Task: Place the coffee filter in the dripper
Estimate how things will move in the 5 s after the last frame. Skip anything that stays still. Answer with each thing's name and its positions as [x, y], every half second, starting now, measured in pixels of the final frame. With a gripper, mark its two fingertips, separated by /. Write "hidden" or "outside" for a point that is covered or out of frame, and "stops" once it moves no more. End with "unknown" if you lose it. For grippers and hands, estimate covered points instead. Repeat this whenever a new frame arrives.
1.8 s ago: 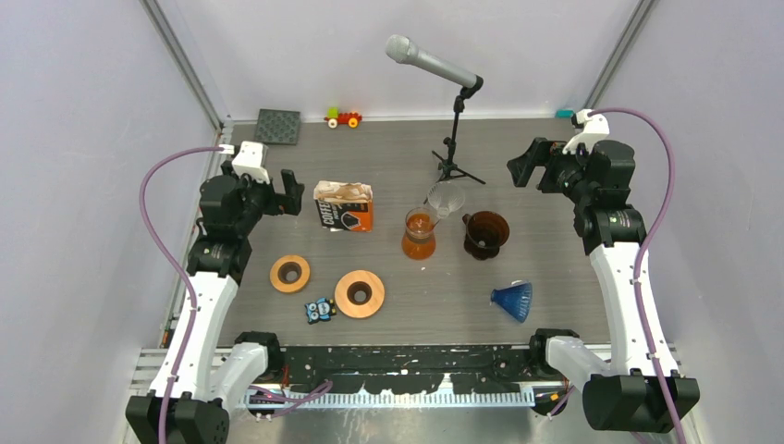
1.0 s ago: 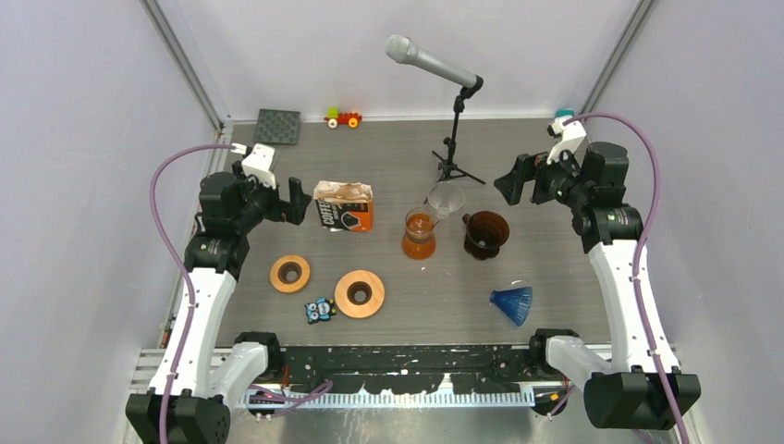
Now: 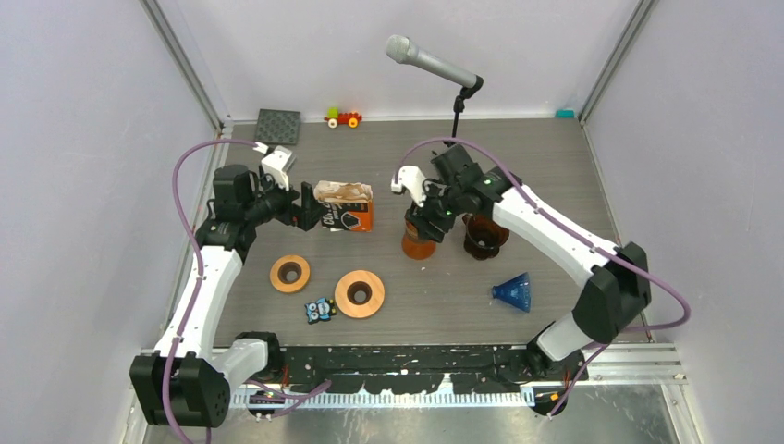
amber glass carafe: [419, 234] [419, 234] [415, 251] [411, 270] stops
small wooden ring: [289, 274] [289, 274] [289, 274] [289, 274] [289, 274] [289, 274] [290, 274] [317, 252] [373, 237] [407, 249] [411, 257]
robot's left gripper: [299, 195]/[327, 208] [299, 195]/[327, 208] [297, 198]/[326, 212] [286, 213]/[315, 230] [261, 249]/[287, 261] [267, 264]/[286, 272] [276, 269]/[286, 272] [301, 242]/[309, 247] [376, 218]/[382, 226] [402, 242]/[408, 250] [403, 241]/[408, 250]
robot's right gripper: [420, 237]/[426, 219] [416, 242]/[417, 232] [411, 253]/[411, 253] [408, 284]/[409, 264] [414, 273]/[416, 249] [423, 267]/[427, 245] [427, 264]/[432, 243] [436, 248]/[443, 229] [468, 216]/[482, 201] [481, 209]/[496, 195] [478, 211]/[492, 197]

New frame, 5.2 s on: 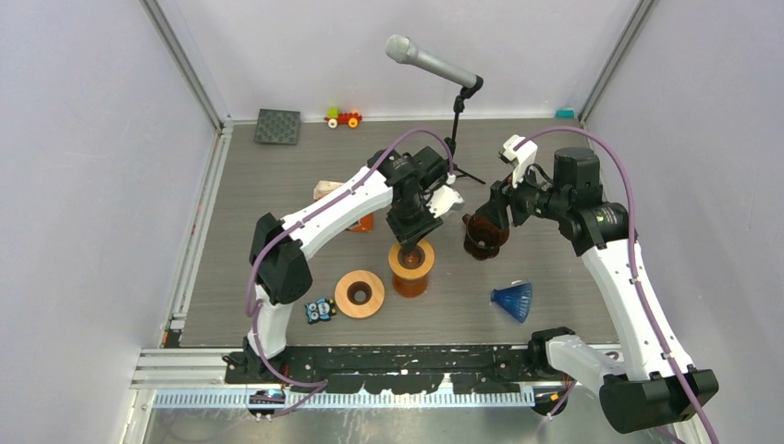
robot's left gripper: [403, 243]/[408, 252] [401, 231]/[414, 252] [356, 196]/[374, 217] [314, 185]/[337, 198] [317, 189]/[338, 203] [319, 191]/[340, 204] [319, 189]/[340, 203] [321, 193]/[341, 208] stops
robot's right gripper: [478, 211]/[492, 197] [477, 211]/[492, 198] [477, 212]/[492, 198] [482, 227]/[495, 213] [508, 281]/[519, 265] [472, 216]/[484, 204] [462, 192]/[476, 187] [507, 244]/[518, 230] [528, 295]/[534, 280] [525, 290]/[531, 274] [520, 291]/[524, 275]

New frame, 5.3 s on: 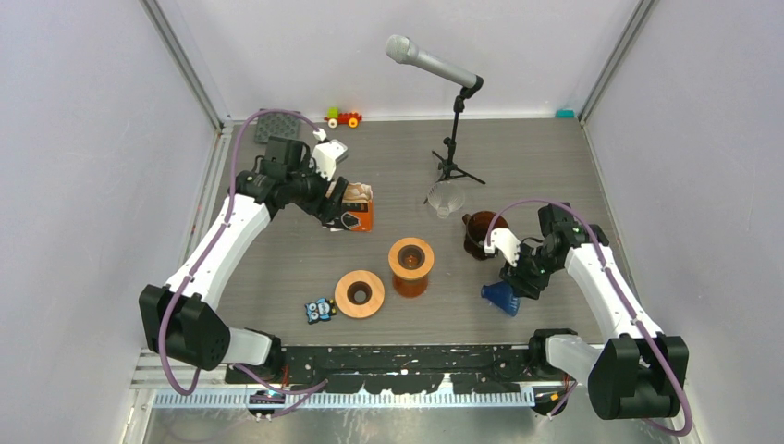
blue ribbed cone dripper: [503, 296] [501, 298] [496, 296] [490, 294] [483, 289] [476, 284] [468, 251] [457, 209] [451, 193] [447, 192] [436, 201]
robot's left gripper: [322, 198]/[342, 212] [322, 197]/[342, 212] [322, 197]/[342, 211] [322, 197]/[342, 211] [322, 197]/[341, 212] [322, 197]/[341, 212] [357, 203]/[371, 220] [405, 179]/[420, 193] [424, 187]/[441, 198] [432, 188]/[438, 192] [431, 188]/[432, 189]
robot's right gripper: [515, 294]/[520, 276] [510, 296]/[515, 276] [506, 291]/[509, 271] [495, 293]/[496, 279] [490, 284]/[490, 283] [489, 279]/[489, 279] [485, 244]/[486, 243] [474, 201]/[475, 201] [469, 192]/[470, 192] [466, 194]/[467, 193] [461, 196]/[463, 195]

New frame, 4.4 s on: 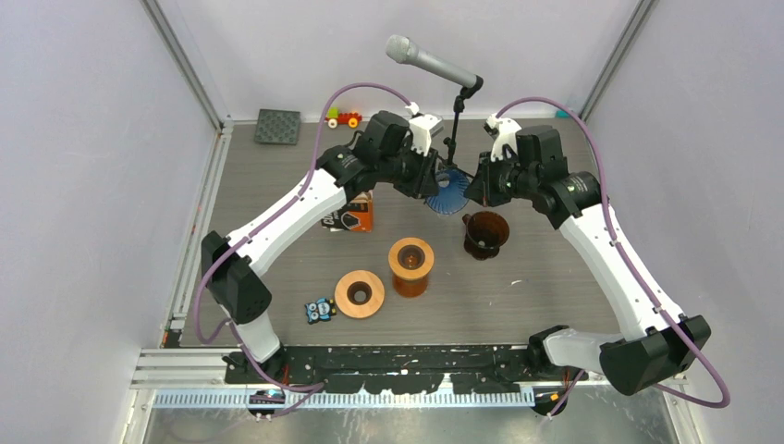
blue ribbed cone dripper: [448, 191] [437, 200] [425, 208] [412, 219] [402, 236] [401, 244] [401, 245] [402, 243] [403, 242] [407, 241] [409, 243]
robot's left gripper: [432, 188]/[439, 192] [431, 188]/[432, 189] [416, 195]/[418, 196] [399, 215]/[400, 216] [392, 232]/[393, 233] [392, 241]/[393, 242] [395, 240]/[396, 241] [398, 239]/[399, 240] [402, 234]/[404, 235] stops
robot's right gripper: [466, 193]/[467, 193] [461, 195]/[463, 195] [452, 206]/[469, 195] [455, 217]/[469, 200] [443, 246]/[449, 222] [434, 264]/[432, 235] [421, 274]/[415, 250] [411, 263]/[410, 261] stops

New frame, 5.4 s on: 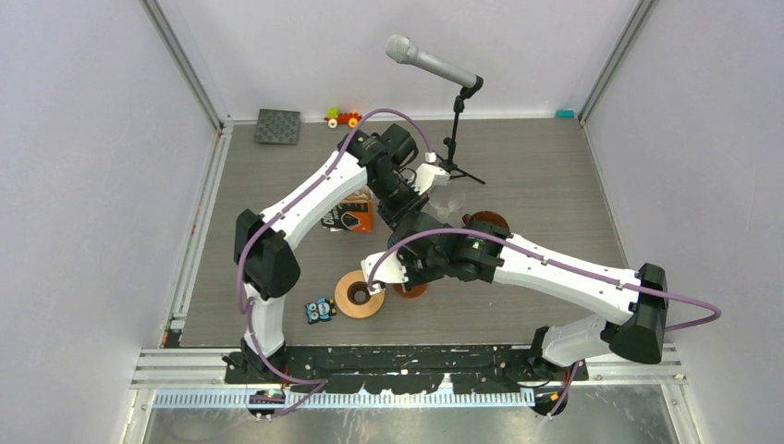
robot's left gripper: [408, 240]/[409, 241] [410, 241]/[412, 242] [409, 241]/[410, 243] [409, 241]/[410, 243] [404, 239]/[407, 243] [400, 225]/[407, 235] [375, 207]/[384, 218] [345, 183]/[355, 193] [349, 178]/[358, 190] [354, 180]/[358, 186] [355, 185]/[355, 186]
robot's right gripper: [414, 264]/[414, 263] [414, 264]/[414, 263] [413, 265]/[413, 264] [413, 266]/[413, 265] [423, 266]/[422, 254] [427, 264]/[426, 244] [448, 249]/[453, 227] [464, 245]/[472, 229] stops

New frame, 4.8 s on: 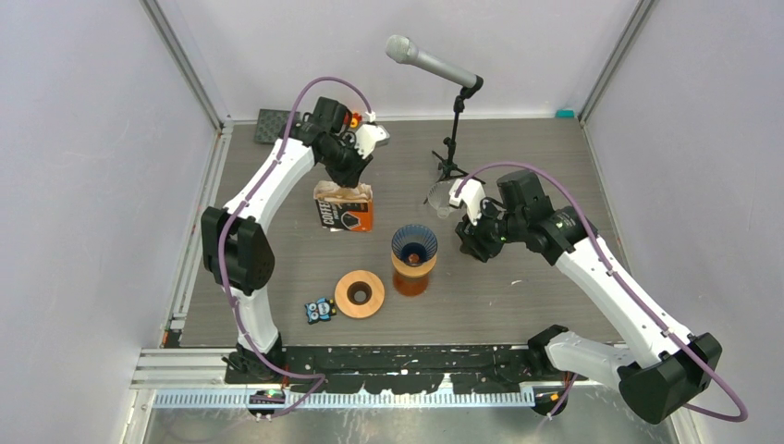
brown paper coffee filter: [344, 200] [344, 200] [344, 198] [344, 199] [344, 199] [341, 193] [339, 186] [359, 197] [388, 214] [409, 225] [412, 224]
robot's left gripper: [354, 182]/[357, 185] [354, 181]/[355, 182] [355, 178]/[355, 179] [349, 173]/[358, 186] [355, 182]/[357, 185] [353, 176]/[354, 177] [344, 170]/[344, 171] [357, 183]/[357, 184] [394, 212]/[394, 213] [401, 211]/[402, 213] [405, 208]/[405, 209]
robot's right gripper: [462, 248]/[470, 233] [462, 249]/[470, 234] [462, 249]/[470, 234] [461, 249]/[469, 234] [462, 250]/[470, 236] [462, 251]/[470, 236] [461, 252]/[469, 237] [444, 224]/[451, 206] [433, 223]/[435, 211] [439, 230]/[442, 217] [435, 233]/[437, 220]

